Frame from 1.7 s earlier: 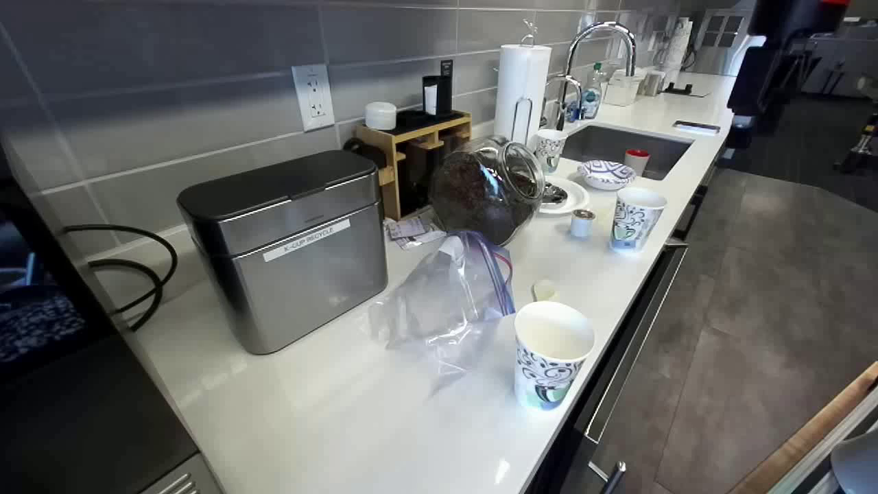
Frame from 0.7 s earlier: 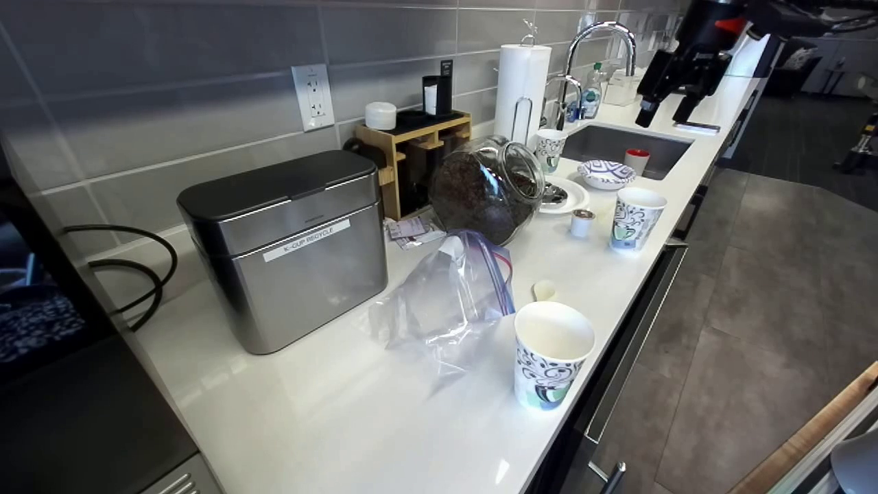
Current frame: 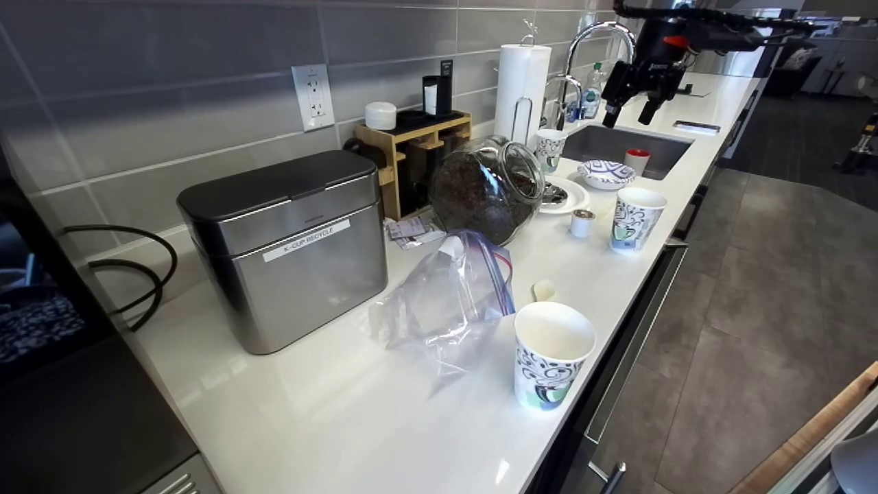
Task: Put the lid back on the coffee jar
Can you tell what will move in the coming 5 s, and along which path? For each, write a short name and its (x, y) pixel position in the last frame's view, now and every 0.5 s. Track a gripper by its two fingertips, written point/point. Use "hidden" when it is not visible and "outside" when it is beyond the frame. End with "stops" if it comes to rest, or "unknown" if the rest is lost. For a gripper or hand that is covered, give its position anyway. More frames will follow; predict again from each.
gripper: (642, 123)/(609, 127) (643, 125)/(608, 128) (613, 131)/(582, 137) (584, 139)/(559, 147) (570, 153)/(548, 162) (565, 166)/(544, 174) (559, 172)/(539, 180) (553, 177)/(534, 185) (550, 186)/(535, 192) stops

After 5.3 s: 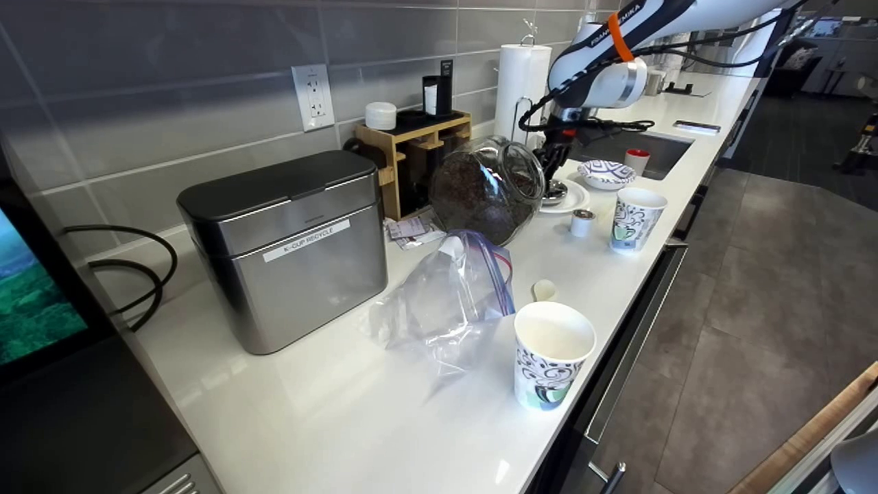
round silver jar lid: (543, 189) (559, 161) (579, 142) (586, 135) (575, 140) (569, 145) (555, 143) (551, 147) (555, 152) (552, 154) (539, 157)
gripper: (546, 181)/(536, 185) (559, 148)/(549, 152) (585, 132)/(575, 135) (591, 125)/(580, 127) (582, 129)/(570, 133) (574, 135)/(562, 139) (560, 130)/(548, 135) (555, 139)/(544, 143) (561, 141)/(549, 147) (558, 143)/(547, 149) (547, 143)/(535, 151)

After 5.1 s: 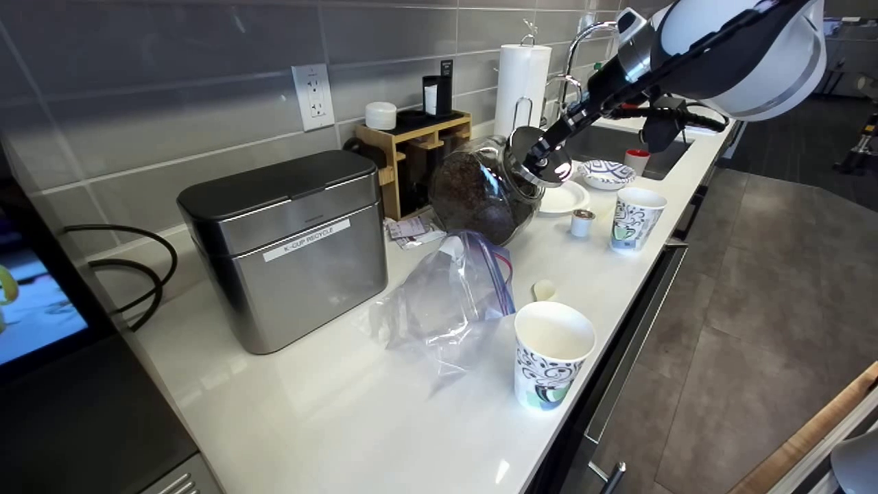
round silver jar lid: (538, 158) (540, 162) (535, 163) (532, 163) (531, 163) (530, 167) (530, 169) (528, 169) (525, 169) stops
gripper: (546, 144)/(534, 152) (547, 149)/(536, 157) (543, 150)/(531, 159) (541, 152)/(530, 160) (540, 151)/(528, 160) (539, 157)/(528, 165) (538, 158)/(527, 166) (538, 160)/(526, 167) (537, 162)/(524, 168) stops

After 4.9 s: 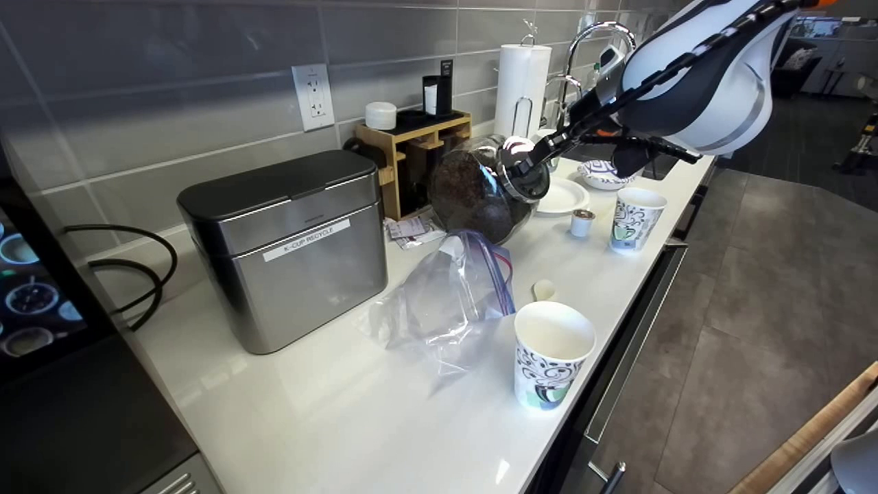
gripper: (533, 164)/(520, 170) (537, 166)/(521, 173) (550, 166)/(525, 178) (549, 167)/(524, 179) (547, 164)/(524, 177) (549, 161)/(526, 174) (552, 162)/(529, 174) (552, 158)/(530, 171) (556, 158)/(535, 171) (560, 149)/(540, 161) (575, 130)/(553, 141)

